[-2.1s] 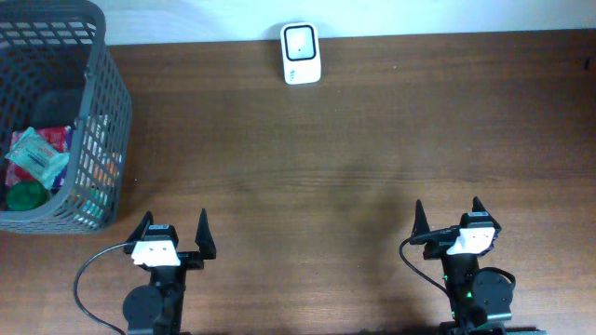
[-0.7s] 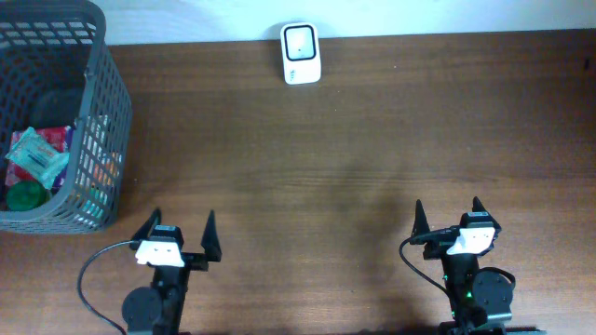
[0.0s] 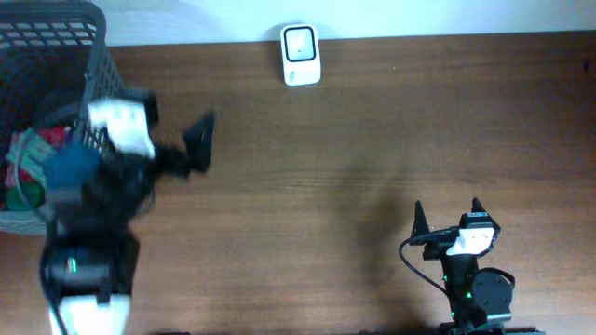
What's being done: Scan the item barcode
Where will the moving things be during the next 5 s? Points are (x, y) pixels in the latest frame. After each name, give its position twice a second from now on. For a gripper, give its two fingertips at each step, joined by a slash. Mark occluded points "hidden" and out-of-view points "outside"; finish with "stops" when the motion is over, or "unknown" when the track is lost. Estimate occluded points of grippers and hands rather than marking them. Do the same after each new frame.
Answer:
teal wipes packet: (37, 156) (37, 156) (37, 156) (38, 157) (32, 136) (57, 49) (279, 76) (307, 151) stops
robot's left gripper: (150, 109)/(205, 118) outside/(38, 48) (8, 148)/(47, 118) (40, 162)/(63, 147) (45, 142)/(45, 142) outside (288, 69)/(288, 69) (297, 134)/(312, 135) (75, 27)/outside (5, 118)/(47, 87) (41, 148)/(79, 138)

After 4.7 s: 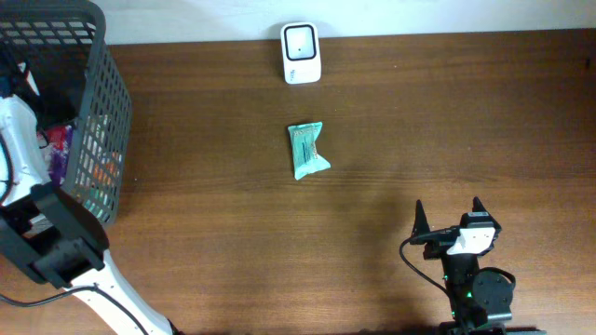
teal wipes packet: (307, 151) (307, 151) (307, 151) (307, 151) (307, 151) (316, 152) (324, 152) stops
red and purple packet: (39, 156) (39, 156) (95, 86) (163, 48) (253, 129) (274, 141) (285, 142) stops
robot's left gripper: (30, 133)/(70, 115) (55, 153)/(79, 148) (1, 48)/(1, 48) (196, 16)/(196, 16) (269, 115)/(269, 115) (280, 136)/(280, 136) (278, 107)/(307, 100) (60, 61)/(102, 25) outside/(15, 105) (56, 145)/(88, 134) (82, 169)/(101, 164)

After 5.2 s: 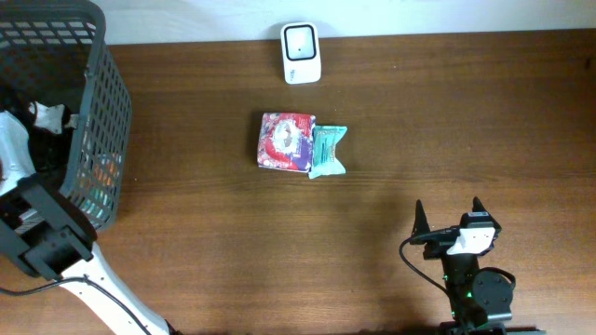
white tube with gold cap: (82, 149) (9, 45) (247, 47) (332, 115) (353, 130) (358, 131) stops
small orange tissue pack: (105, 170) (105, 170) (105, 170) (105, 170) (105, 170) (105, 170) (105, 170) (105, 170) (105, 170) (78, 141) (72, 67)
robot's left gripper: (87, 163)/(87, 163) (2, 37)/(3, 36) (248, 40)/(249, 39) (363, 129)/(364, 129) (346, 112)/(366, 109) outside (10, 140)/(48, 123) (61, 169)/(80, 160) (90, 181)/(107, 173) (107, 175)/(107, 175) outside

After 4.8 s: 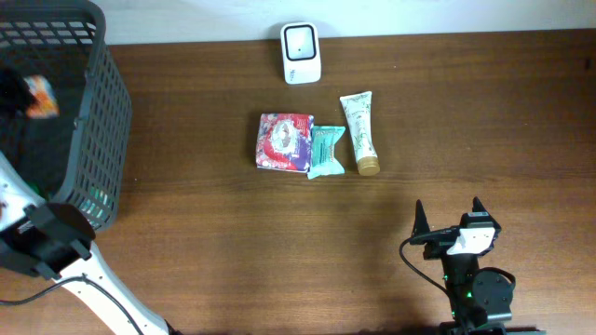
small orange tissue pack: (39, 97) (120, 22) (233, 121) (244, 144) stops
small teal tissue pack: (94, 202) (94, 202) (94, 202) (94, 202) hidden (94, 202) (94, 202) (94, 202) (59, 157) (24, 113) (178, 39)
robot's left gripper: (42, 108)/(42, 108) (115, 23)/(115, 23) (227, 115)/(227, 115) (230, 142)/(251, 140) (105, 22)/(160, 2) outside/(11, 93) (53, 184)/(77, 162) (90, 204)/(108, 186) (109, 197)/(111, 195) (19, 96)/(19, 96) (178, 18)/(178, 18)

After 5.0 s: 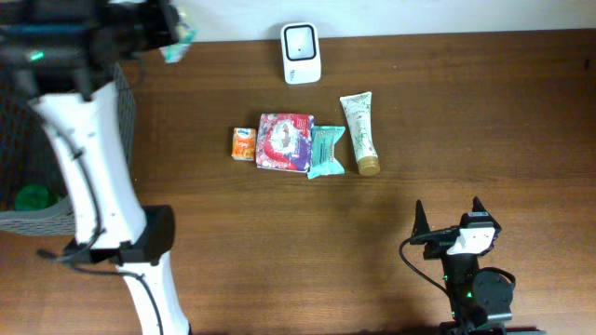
small teal tissue pack: (178, 39) (223, 97) (239, 114) stops
jar with green lid: (36, 198) (36, 198) (36, 198) (36, 198) (36, 198) (36, 198) (36, 198) (38, 198) (53, 182) (58, 143) (41, 77)
robot's left gripper: (178, 18)/(178, 18) (238, 86)/(238, 86) (240, 100)/(247, 100) (221, 54)/(244, 56) outside/(47, 53) outside/(33, 152) (15, 216)/(51, 180) (27, 217)/(52, 192) (52, 197)/(74, 172) (67, 179)/(88, 159) (17, 88)/(37, 64)

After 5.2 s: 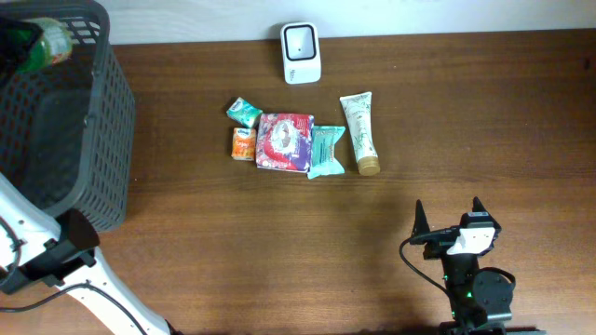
jar with green lid: (44, 44) (197, 50) (222, 126) (215, 131) (219, 126) stops
grey plastic basket: (62, 117) (62, 117) (62, 117) (62, 117) (62, 117) (62, 117) (62, 117) (61, 117) (53, 119) (46, 120) (45, 120)
robot's left gripper: (26, 57)/(42, 35) (172, 49)/(202, 41) (209, 119)/(235, 118) (202, 127)/(228, 125) (181, 99)/(225, 91) (180, 69)/(186, 68) (140, 100)/(140, 100) (115, 103)/(115, 103) (104, 98)/(104, 98) (160, 74)/(212, 68) (142, 77)/(195, 70)
robot's right gripper: (421, 202)/(470, 199) (421, 202)/(470, 199) (421, 202)/(470, 199) (421, 202)/(470, 199) (421, 202)/(470, 199) (421, 202)/(470, 199) (421, 202)/(470, 199) (421, 202)/(470, 199) (421, 202)/(470, 199) (421, 202)/(470, 199) (397, 210)/(440, 195)

